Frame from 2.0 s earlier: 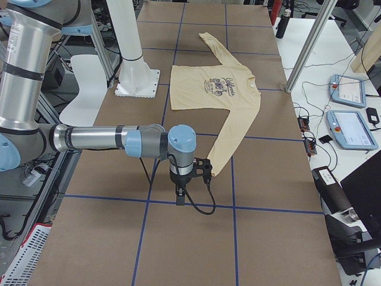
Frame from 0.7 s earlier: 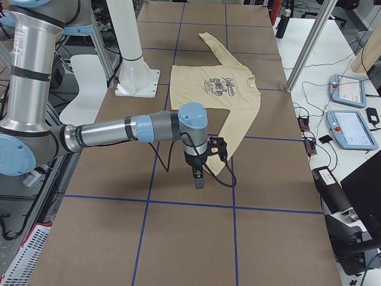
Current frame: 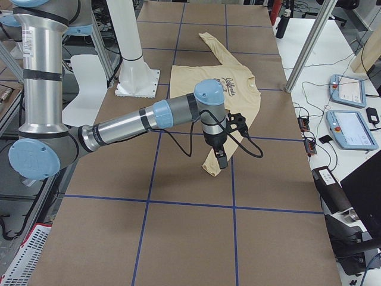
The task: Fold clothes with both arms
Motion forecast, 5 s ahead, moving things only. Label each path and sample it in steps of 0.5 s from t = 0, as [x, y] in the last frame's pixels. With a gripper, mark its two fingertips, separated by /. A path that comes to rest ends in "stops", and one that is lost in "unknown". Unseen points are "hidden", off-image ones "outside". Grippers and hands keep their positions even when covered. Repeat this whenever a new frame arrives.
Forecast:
yellow long-sleeved printed shirt: [220, 95] [220, 95] [220, 95] [220, 95] [220, 95] [220, 95] [220, 95] [220, 94] [219, 91] [218, 88] [217, 85]
robot's right gripper: [216, 149]/[222, 167] [219, 140]/[223, 157] [219, 148]/[220, 165] [217, 160]/[217, 173] [216, 166]/[216, 176] [215, 169]/[215, 177] [215, 171]/[215, 176] [219, 165]/[219, 165] [237, 120]/[237, 120] [245, 78]/[245, 78] [250, 54]/[250, 54]

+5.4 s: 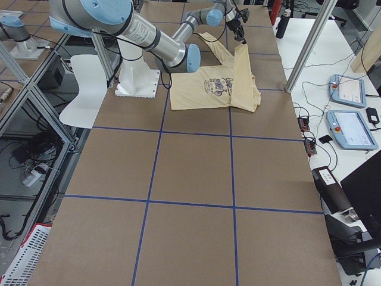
robot's left gripper: outside outside outside [235, 1]/[229, 7] [223, 14]/[218, 20] [214, 21]/[209, 27] [208, 27]/[203, 33] [205, 32]/[199, 37] [204, 34]/[200, 38] stops
robot's right gripper: [246, 45]/[246, 45] [242, 38]/[242, 40] [244, 30]/[242, 37] [253, 45]/[253, 54] [251, 84]/[255, 96] [231, 128]/[238, 144] [217, 145]/[224, 164] stops

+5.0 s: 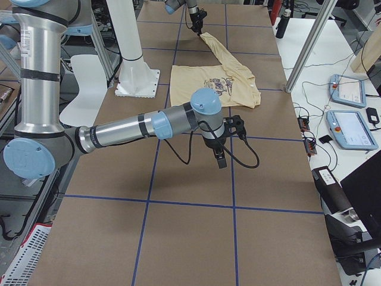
robot's left gripper: [201, 36]/[199, 37] [200, 35]/[200, 35] [210, 37]/[210, 38] [228, 40]/[228, 40] [241, 44]/[241, 44] [242, 65]/[242, 65] [238, 83]/[238, 84] [238, 79]/[236, 87] [229, 63]/[224, 70] [212, 42]/[206, 47] [189, 50]/[186, 55]
robot's right gripper: [217, 147]/[222, 166] [217, 147]/[222, 166] [217, 147]/[222, 166] [217, 147]/[222, 166] [217, 147]/[222, 166] [217, 147]/[222, 166] [216, 147]/[222, 166] [218, 142]/[223, 161] [217, 119]/[220, 136] [205, 100]/[204, 114] [188, 97]/[186, 109]

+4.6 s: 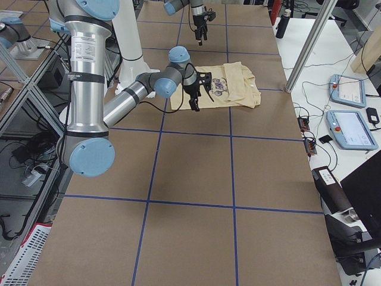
robot's left gripper: [207, 41]/[202, 46] [184, 53]/[181, 58] [172, 59]/[171, 64] [171, 62]/[171, 66] [173, 63]/[172, 66] [174, 65]/[173, 68] stops
robot's right gripper: [201, 98]/[200, 112] [185, 97]/[183, 110] [180, 98]/[178, 110] [180, 97]/[178, 109] [180, 97]/[178, 109] [180, 97]/[178, 109] [180, 97]/[178, 109] [181, 97]/[178, 109] [180, 97]/[178, 109] [180, 97]/[177, 110] [178, 99]/[176, 110]

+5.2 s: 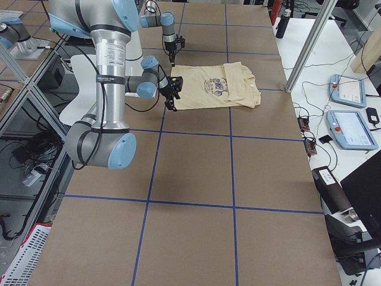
yellow long-sleeved printed shirt: [215, 87] [215, 87] [215, 87] [215, 87] [214, 86] [213, 85] [203, 81] [196, 78] [200, 81] [203, 84] [205, 85]
robot's left gripper: [174, 67]/[174, 67] [174, 66]/[174, 66] [174, 66]/[174, 66] [174, 66]/[174, 66] [173, 66]/[173, 66] [173, 65]/[173, 65] [167, 52]/[167, 52] [160, 31]/[160, 32] [175, 43]/[175, 43] [201, 47]/[201, 47] [213, 52]/[213, 52]
robot's right gripper: [178, 100]/[176, 109] [176, 102]/[175, 108] [175, 104]/[174, 109] [175, 106]/[174, 110] [175, 107]/[175, 108] [176, 105]/[176, 106] [169, 93]/[169, 93] [156, 71]/[156, 71] [179, 75]/[179, 76] [209, 80]/[209, 80] [221, 83]/[221, 83]

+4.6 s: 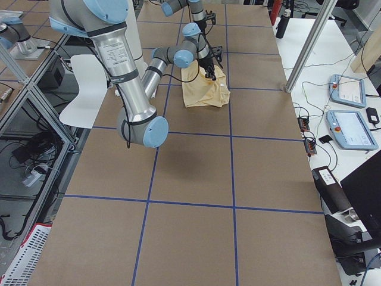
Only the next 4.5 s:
robot's left gripper: [204, 47]/[204, 47] [215, 54]/[215, 55] [219, 62]/[219, 62] [220, 62]/[220, 62] [220, 59]/[220, 59] [221, 58]/[221, 58] [219, 52]/[217, 58] [210, 52]/[207, 58] [196, 62]/[194, 66] [190, 66]/[188, 69]
robot's right gripper: [213, 80]/[213, 80] [223, 85]/[223, 85] [229, 94]/[229, 94] [233, 97]/[233, 97] [234, 98]/[234, 98] [232, 98]/[232, 98] [234, 91]/[235, 100] [234, 97]/[236, 109] [232, 102]/[236, 115] [232, 102]/[236, 115]

